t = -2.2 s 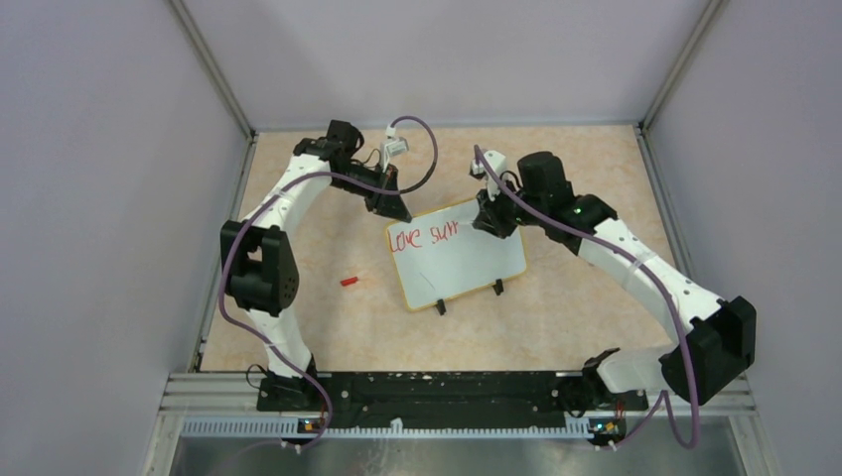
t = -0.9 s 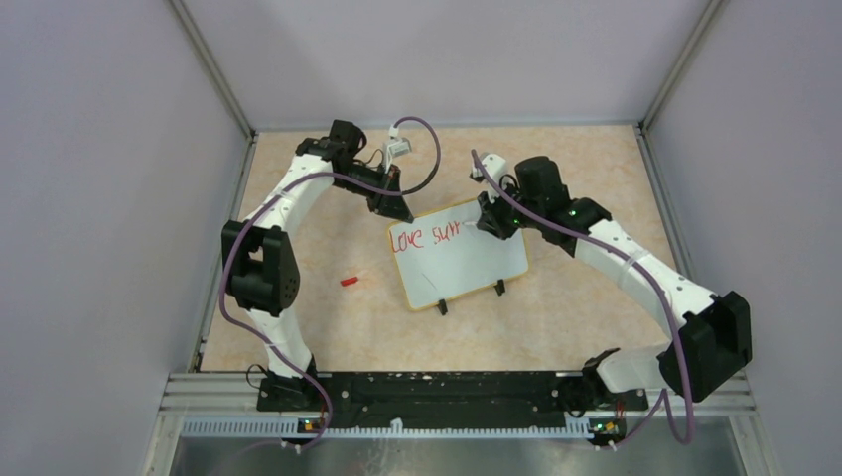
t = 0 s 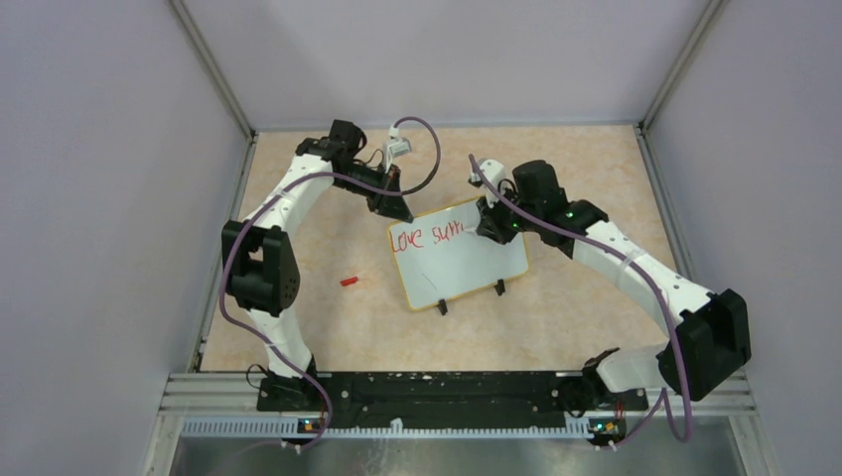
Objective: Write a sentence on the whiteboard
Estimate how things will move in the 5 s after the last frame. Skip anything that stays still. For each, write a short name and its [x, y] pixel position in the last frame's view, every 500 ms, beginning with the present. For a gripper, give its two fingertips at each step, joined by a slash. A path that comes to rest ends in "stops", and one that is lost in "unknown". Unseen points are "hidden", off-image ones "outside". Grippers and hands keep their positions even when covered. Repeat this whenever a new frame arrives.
robot's right gripper: [480, 228]/[481, 227] [485, 226]/[487, 224] [484, 217]/[485, 216] [476, 223]/[477, 222] [486, 220]/[487, 218] [487, 219]/[488, 218] [488, 218]/[490, 217] [489, 224]/[491, 222] [491, 225]/[493, 223] [492, 216]/[494, 214] [493, 223]/[495, 221]

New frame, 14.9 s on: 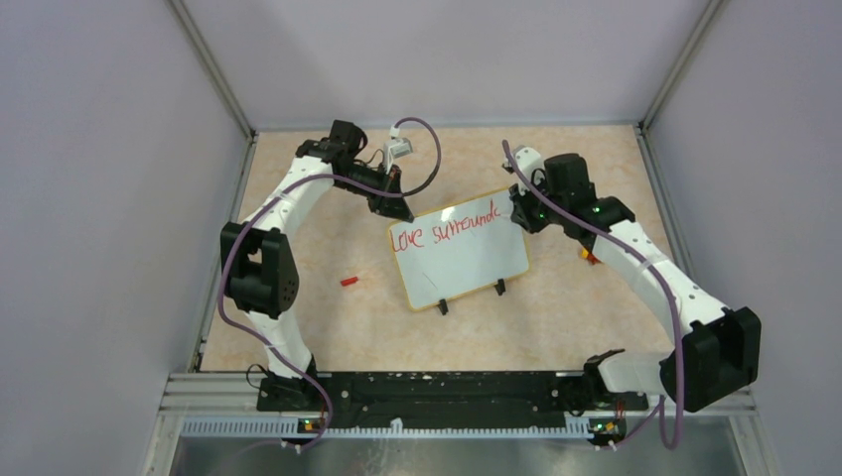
red-ink marker: [514, 218] [505, 230] [484, 247] [463, 271] [449, 270] [442, 271] [437, 271] [438, 273] [443, 278] [446, 273] [447, 265]
robot's left gripper: [414, 219]/[414, 219] [414, 220]/[414, 220] [403, 214]/[408, 221] [392, 226]/[399, 233] [400, 231]/[401, 232] stops
robot's right gripper: [515, 216]/[517, 214] [509, 225]/[511, 223] [482, 242]/[484, 240] [460, 275]/[461, 272] [445, 263]/[446, 261] [434, 272]/[435, 270] [435, 268]/[436, 266] [438, 270]/[439, 268] [442, 276]/[444, 274] [445, 270]/[446, 268] [446, 262]/[447, 260]

